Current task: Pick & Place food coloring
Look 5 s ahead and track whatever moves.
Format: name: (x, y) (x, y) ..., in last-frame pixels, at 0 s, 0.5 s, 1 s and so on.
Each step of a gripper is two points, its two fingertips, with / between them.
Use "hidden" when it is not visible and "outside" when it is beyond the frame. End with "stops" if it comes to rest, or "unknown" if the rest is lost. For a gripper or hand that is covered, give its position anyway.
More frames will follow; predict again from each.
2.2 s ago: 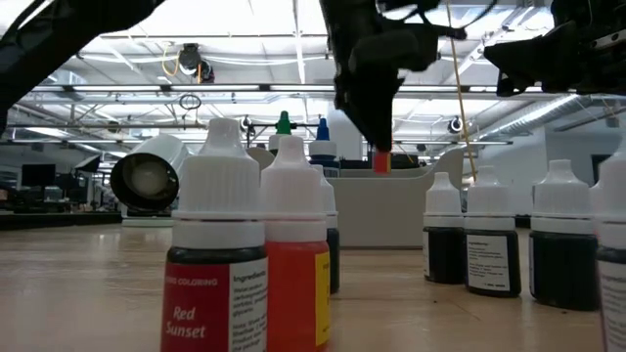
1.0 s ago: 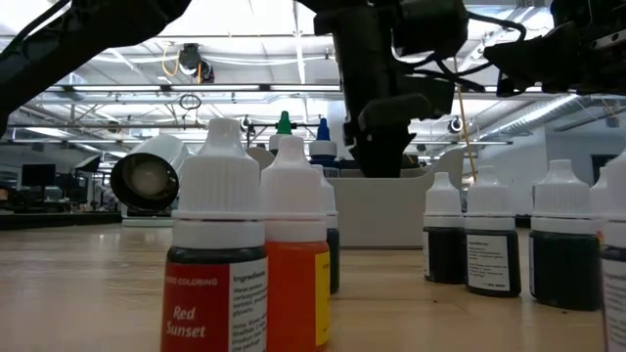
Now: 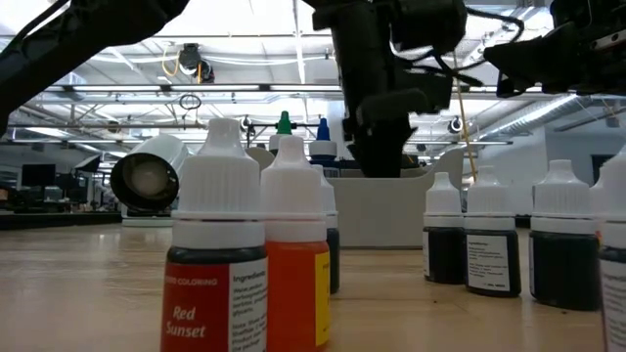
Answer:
robot's left gripper: (384, 193)/(391, 196) (324, 38)/(325, 21) outside outside (333, 110)/(346, 71) (290, 212)/(293, 214) (288, 230)/(289, 238) (305, 231)/(311, 234) (312, 231)/(315, 233) (341, 157)/(341, 150) outside

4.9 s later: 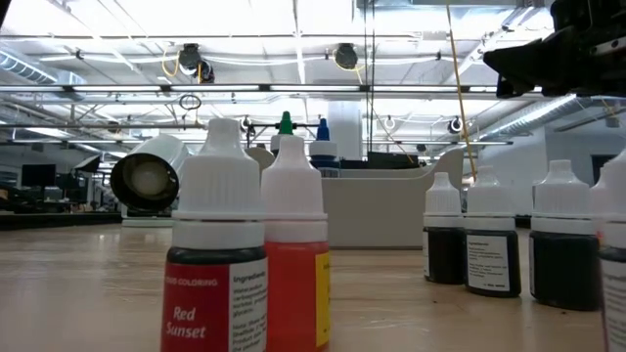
dark dropper bottle with white cap: hidden hidden (380, 120) (382, 137) (385, 164) hidden hidden hidden hidden hidden hidden
robot's left gripper: outside outside (379, 78)/(384, 71) (384, 165)/(388, 164) (384, 172)/(388, 171) (370, 207)/(373, 208) (372, 215)/(375, 217) (393, 190)/(400, 191) outside outside (183, 31)/(183, 31)

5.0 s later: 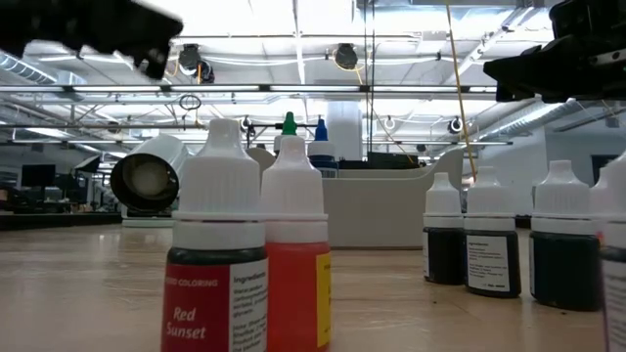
robot's left gripper: (183, 31)/(183, 31) (178, 118)/(177, 117) (179, 123)/(178, 123) (179, 121)/(178, 121) (180, 116)/(179, 115) stops
robot's right gripper: (488, 68)/(488, 68) (487, 76)/(487, 76) (455, 59)/(455, 59) (479, 77)/(471, 78) (543, 138)/(485, 139) (597, 204)/(520, 194) (600, 244)/(524, 226) (583, 240)/(534, 229) (568, 236)/(562, 234) (562, 223)/(559, 222) outside/(551, 176)

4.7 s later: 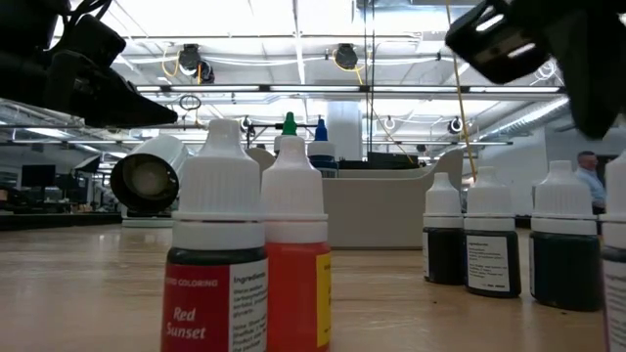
robot's right gripper: (573, 169)/(554, 170) outside/(544, 183) outside/(565, 240) (624, 254)/(585, 247) (600, 244)/(578, 241) (415, 88)/(408, 89) (371, 110)/(370, 110) (364, 128)/(363, 128) (353, 174)/(353, 173) (352, 196)/(352, 194) (352, 149)/(352, 148)

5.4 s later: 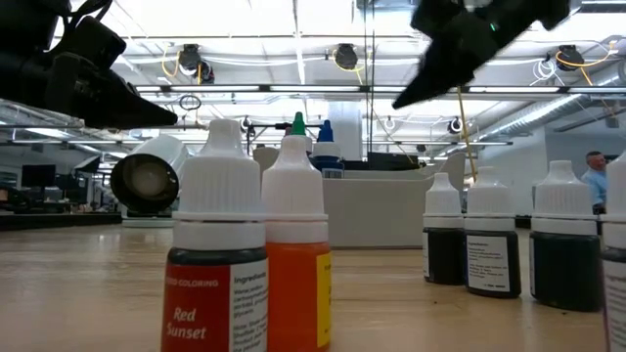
light grey plastic bin: (359, 204) (359, 204) (356, 204) (344, 203) stops
large green-tipped bottle: (297, 180) (297, 180) (293, 180) (278, 180) stops
large blue-tipped bottle: (327, 182) (327, 182) (324, 182) (313, 182) stops
robot's right gripper: (400, 95)/(400, 95) (405, 146)/(405, 146) (394, 171)/(394, 171) (395, 167)/(395, 167) (400, 111)/(400, 111) (433, 101)/(433, 102) (431, 154)/(431, 154) (430, 165)/(430, 165) (458, 27)/(458, 27) (491, 41)/(491, 41) (500, 68)/(500, 68)

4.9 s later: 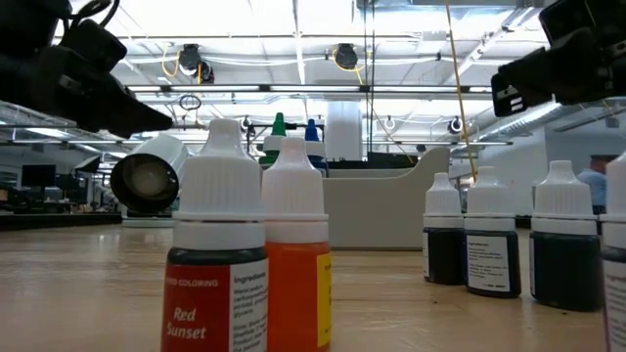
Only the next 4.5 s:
dark dropper bottle with white cap: (443, 230) (443, 230) (443, 230) (443, 230) (443, 230) (443, 230) (443, 230) (443, 230) (436, 159) (424, 53)
robot's left gripper: (174, 122)/(172, 120) (247, 50)/(245, 48) (423, 9)/(423, 5) (486, 96)/(487, 91) (493, 149)/(474, 152) (474, 205)/(448, 221) (476, 205)/(457, 217) (473, 208)/(464, 213) (459, 130)/(452, 130) (414, 78)/(412, 78)
robot's right gripper: (499, 64)/(499, 64) (501, 73)/(501, 73) (501, 73)/(501, 73) (502, 78)/(502, 78) (503, 83)/(503, 83) stops

